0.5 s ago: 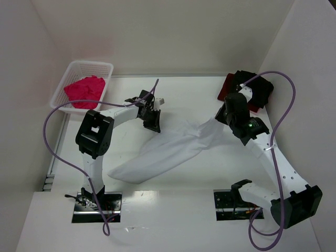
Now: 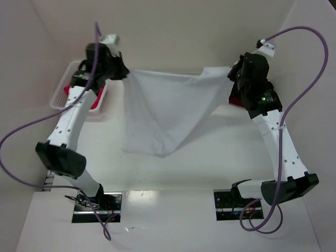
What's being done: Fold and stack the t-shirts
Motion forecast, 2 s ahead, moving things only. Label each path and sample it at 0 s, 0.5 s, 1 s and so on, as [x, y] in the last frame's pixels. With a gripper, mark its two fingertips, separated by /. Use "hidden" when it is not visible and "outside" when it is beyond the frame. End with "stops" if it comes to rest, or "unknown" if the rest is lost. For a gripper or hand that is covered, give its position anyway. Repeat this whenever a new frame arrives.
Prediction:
white t-shirt: [169, 105] [178, 72] [180, 102] [174, 142] [168, 157]
robot's left gripper: [130, 72]/[130, 72] [100, 50]/[100, 50] [53, 80]/[53, 80] [114, 92]/[114, 92] [126, 108]/[126, 108]
robot's right gripper: [235, 67]/[235, 67] [256, 34]/[256, 34] [317, 59]/[317, 59] [230, 78]/[230, 78] [214, 106]/[214, 106]

